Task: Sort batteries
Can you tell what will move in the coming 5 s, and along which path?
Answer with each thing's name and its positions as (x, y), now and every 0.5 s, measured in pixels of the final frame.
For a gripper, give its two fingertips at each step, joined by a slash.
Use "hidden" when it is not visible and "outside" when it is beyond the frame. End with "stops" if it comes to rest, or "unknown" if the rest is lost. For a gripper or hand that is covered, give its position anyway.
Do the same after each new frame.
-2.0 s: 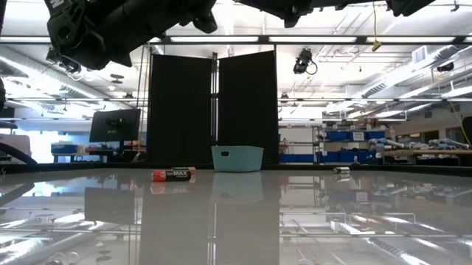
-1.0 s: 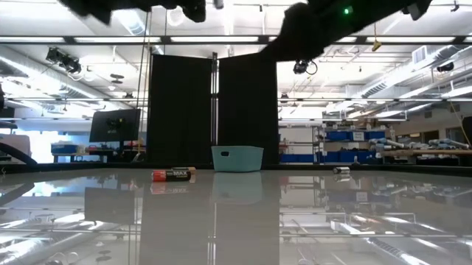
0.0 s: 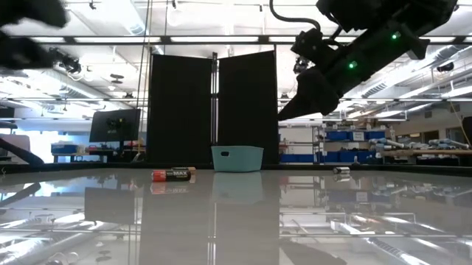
copper and black battery: (184, 171) (184, 171) (184, 171) (184, 171) (184, 171) (184, 171) (184, 171) (184, 171) (184, 171) (192, 166) (213, 145)
robot's left gripper: outside outside outside outside outside (143, 96)/(143, 96) (171, 127)/(174, 127) (176, 154)/(180, 156) (182, 173)/(186, 175) (185, 176)/(186, 176) (216, 138)/(217, 138)

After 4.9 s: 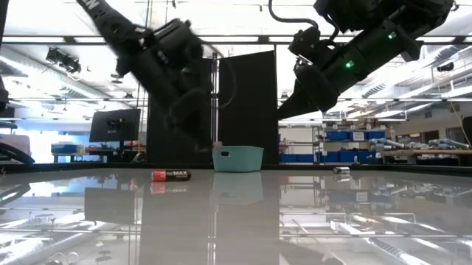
copper and black battery: (209, 146) (229, 140) (241, 135) hidden hidden hidden hidden hidden hidden hidden hidden
robot's left gripper: (207, 149)/(208, 149) (236, 106)/(238, 106) (237, 149)/(239, 149) (233, 158)/(235, 158) (233, 162)/(235, 162) (239, 143)/(242, 143) (242, 119)/(242, 119) (225, 80)/(225, 80) (213, 83)/(213, 82) (203, 110)/(203, 110) (202, 121)/(201, 121)
robot's right gripper: (275, 117)/(275, 117) (276, 119)/(276, 119) (277, 120)/(277, 120) (277, 120)/(277, 120) (277, 120)/(277, 120) (277, 121)/(277, 121) (284, 125)/(284, 125) (291, 138)/(291, 138) (290, 137)/(290, 137) (312, 158)/(311, 156) (344, 155)/(336, 151)

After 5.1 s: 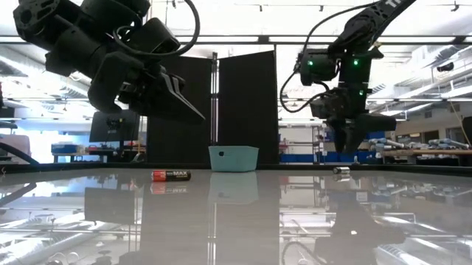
silver battery: (341, 170) (341, 170) (341, 170) (341, 170) (337, 169) (301, 121) (264, 72) (262, 63) (262, 58) stops
robot's left gripper: (202, 121)/(202, 121) (202, 121)/(202, 121) (202, 121)/(202, 121) (202, 121)/(202, 121) (206, 113)/(206, 113) (218, 92)/(218, 92) (229, 57)/(229, 57) (236, 40)/(238, 31) (247, 44)/(250, 35) (258, 44)/(260, 34) (269, 45)/(271, 38)
robot's right gripper: (348, 156)/(339, 152) (347, 158)/(340, 155) (346, 161)/(339, 158) (348, 174)/(341, 171) (345, 172)/(342, 171) (288, 155)/(287, 154) (264, 81)/(264, 82) (261, 67)/(261, 69) (261, 65)/(261, 66) stops

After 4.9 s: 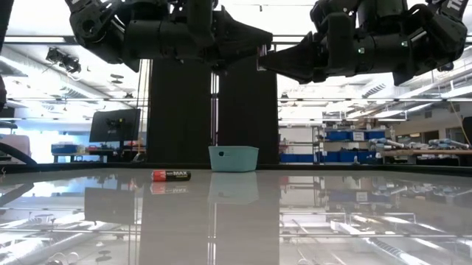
silver battery: (262, 54) (262, 54) (260, 52) (235, 25) hidden hidden hidden hidden hidden hidden hidden
robot's left gripper: (269, 45)/(270, 37) (270, 40)/(270, 37) (269, 39)/(270, 37) (249, 7)/(249, 5) (188, 22)/(184, 20) (16, 39)/(1, 30) outside outside outside outside (98, 95)/(96, 93)
robot's right gripper: (260, 62)/(260, 63) (260, 62)/(260, 64) (261, 59)/(260, 62) (261, 67)/(262, 70) (264, 98)/(264, 98) (264, 103)/(264, 103) stops

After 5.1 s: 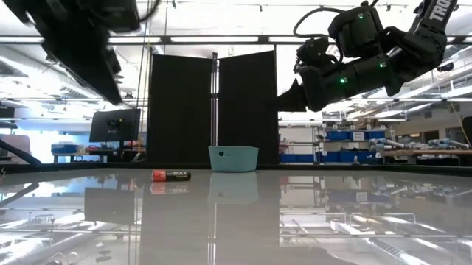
red and black battery: (171, 175) (171, 175) (171, 175) (172, 176) (198, 138) (224, 99) (236, 69) (247, 38) (258, 7) (261, 10) (263, 13)
robot's left gripper: (117, 101)/(115, 99) (151, 141)/(149, 140) (158, 170)/(157, 173) (165, 181)/(166, 184) (170, 171)/(171, 172) (218, 107)/(219, 106) (230, 6)/(230, 2) (245, 10)/(245, 6) (256, 13)/(257, 10) (261, 21)/(262, 17) (263, 20)/(264, 16)
robot's right gripper: (264, 107)/(265, 107) (265, 109)/(265, 109) (265, 109)/(265, 109) (265, 109)/(265, 109) (267, 116)/(267, 116) (260, 85)/(260, 85) (268, 16)/(266, 21) outside/(269, 3) outside/(267, 8) (270, 1)/(266, 13) (270, 3)/(267, 11)

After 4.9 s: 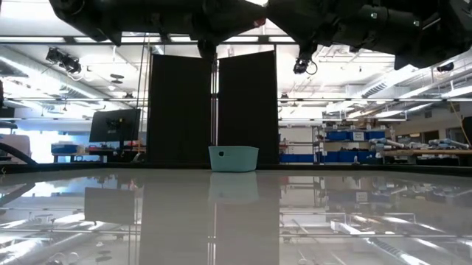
red and black battery: (263, 13) (264, 15) (265, 16) (267, 23) (296, 53) (332, 82) hidden hidden hidden hidden hidden
robot's left gripper: (263, 19)/(264, 15) (263, 24)/(264, 20) (262, 31)/(265, 20) (261, 39)/(264, 29) (242, 32)/(244, 25) (219, 36)/(218, 30) (200, 20)/(197, 13) (196, 16)/(193, 10) (196, 17)/(193, 10) (195, 20)/(193, 13) (194, 24)/(192, 19)
robot's right gripper: (270, 1)/(266, 12) (269, 6)/(267, 10) (269, 7)/(267, 11) (268, 8)/(267, 12) (284, 38)/(283, 41) (369, 81)/(366, 85) outside outside outside outside outside

